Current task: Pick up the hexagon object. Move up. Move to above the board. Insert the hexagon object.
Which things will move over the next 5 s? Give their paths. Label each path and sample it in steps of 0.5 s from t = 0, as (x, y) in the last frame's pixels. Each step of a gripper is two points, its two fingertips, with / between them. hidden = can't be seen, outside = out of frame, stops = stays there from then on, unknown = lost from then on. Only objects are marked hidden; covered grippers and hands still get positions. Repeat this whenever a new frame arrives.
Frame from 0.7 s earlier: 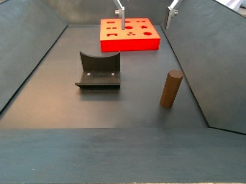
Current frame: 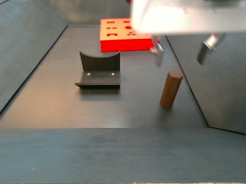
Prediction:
brown hexagonal peg: (171, 89) (171, 89) (171, 89) (172, 89) (173, 89) (172, 87) (174, 78) (182, 60) (194, 37) (207, 12) (201, 8)
gripper: (160, 64)/(197, 62) (156, 76)/(191, 74) (154, 83)/(186, 80) (165, 85)/(179, 83) (167, 85)/(182, 83) (166, 86)/(180, 84) (168, 73)/(183, 71) (176, 55)/(192, 54) (188, 30)/(206, 30) outside outside

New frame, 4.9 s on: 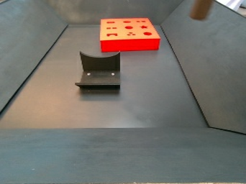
brown hexagonal peg: (201, 8) hidden hidden hidden hidden (150, 3) (149, 8) (150, 16) (150, 23) (148, 29) (147, 32)
gripper: outside outside outside outside outside outside outside (146, 12)/(156, 12) (145, 16)/(155, 16) (141, 26)/(151, 27) (142, 29)/(152, 29)

